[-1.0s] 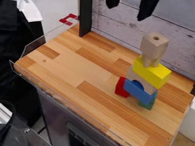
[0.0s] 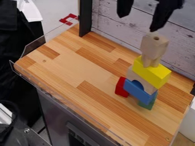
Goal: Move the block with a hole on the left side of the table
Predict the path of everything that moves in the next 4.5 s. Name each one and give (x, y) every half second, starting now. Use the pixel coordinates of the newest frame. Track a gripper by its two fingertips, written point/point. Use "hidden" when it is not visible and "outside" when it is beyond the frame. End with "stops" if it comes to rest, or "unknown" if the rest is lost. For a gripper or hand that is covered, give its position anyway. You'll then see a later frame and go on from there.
wooden cube with a hole: (154, 46) (154, 46) (154, 46) (153, 45) (149, 30) (128, 8) (60, 45) (67, 69) (75, 79) (78, 78)
black robot gripper: (122, 16)/(153, 30) (129, 27)/(160, 42) (131, 35)/(162, 49) (134, 40)/(160, 52) (132, 28)/(154, 35) (112, 8)/(134, 9) (44, 47)/(63, 51) (54, 72)/(71, 76) (58, 71)/(77, 75) (51, 45)/(78, 49)

